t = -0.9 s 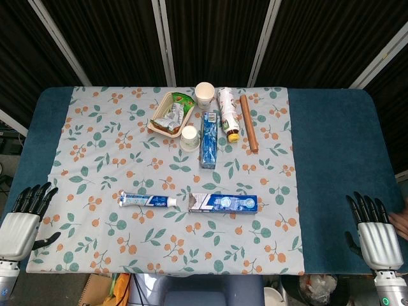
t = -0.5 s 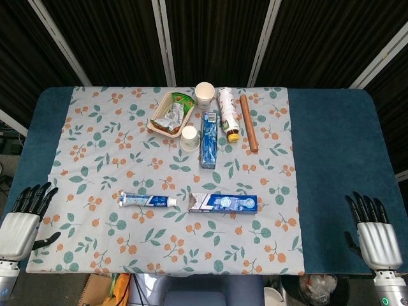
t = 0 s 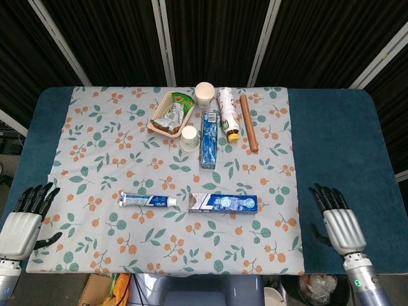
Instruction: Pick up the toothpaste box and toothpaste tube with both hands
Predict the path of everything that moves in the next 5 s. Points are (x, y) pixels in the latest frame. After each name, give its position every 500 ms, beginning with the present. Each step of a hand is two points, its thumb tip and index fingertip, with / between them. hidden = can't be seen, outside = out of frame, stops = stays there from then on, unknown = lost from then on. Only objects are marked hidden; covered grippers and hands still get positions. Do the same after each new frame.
blue and white toothpaste box: (223, 203) (223, 203) (223, 203) (223, 204) (224, 205) (232, 198) (240, 193) (244, 191) (248, 192) (250, 194) (252, 194)
blue and white toothpaste tube: (147, 200) (147, 200) (147, 200) (147, 200) (147, 200) (147, 200) (147, 200) (147, 201) (158, 184) (177, 172) (198, 174)
left robot hand: (61, 233)/(59, 189) (62, 234)/(61, 189) (63, 234)/(61, 189) (64, 234)/(62, 189) (68, 232)/(68, 189) (93, 217)/(99, 186) (128, 207)/(137, 183) (135, 208)/(144, 186) (146, 190)/(158, 171) (162, 176)/(178, 157) (183, 177)/(198, 160)
right robot hand: (312, 224)/(310, 188) (248, 216)/(239, 182) (222, 214)/(213, 183) (218, 214)/(211, 186) (218, 212)/(215, 193) (225, 206)/(223, 187) (234, 200)/(233, 181) (240, 199)/(238, 179) (243, 199)/(242, 179) (244, 201)/(243, 180) (245, 202)/(245, 180)

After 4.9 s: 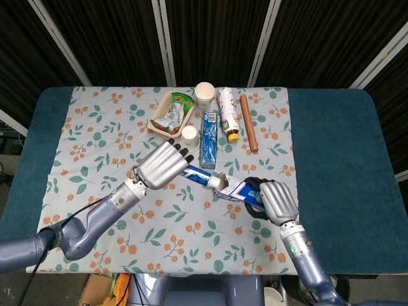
blue and white toothpaste box: (251, 194) (254, 194) (268, 190) (280, 186) (288, 183) (307, 164) (351, 148) (358, 145) (346, 150) (291, 193) (260, 213)
blue and white toothpaste tube: (193, 173) (215, 179) (236, 170) (254, 160) (264, 148) (301, 122) (368, 101) hidden hidden hidden hidden
left robot hand: (178, 177)/(193, 158) (204, 180)/(219, 167) (237, 179)/(254, 169) (263, 176)/(283, 166) (261, 166)/(288, 147) (173, 176)/(200, 147) (99, 201)/(112, 166) (85, 216)/(93, 180) stops
right robot hand: (245, 202)/(245, 180) (247, 202)/(247, 180) (259, 194)/(264, 171) (271, 186)/(280, 163) (280, 181)/(288, 161) (305, 167)/(318, 147) (349, 153)/(367, 139) (354, 154)/(375, 138) (342, 156)/(363, 137) (287, 195)/(295, 176) (256, 217)/(258, 199)

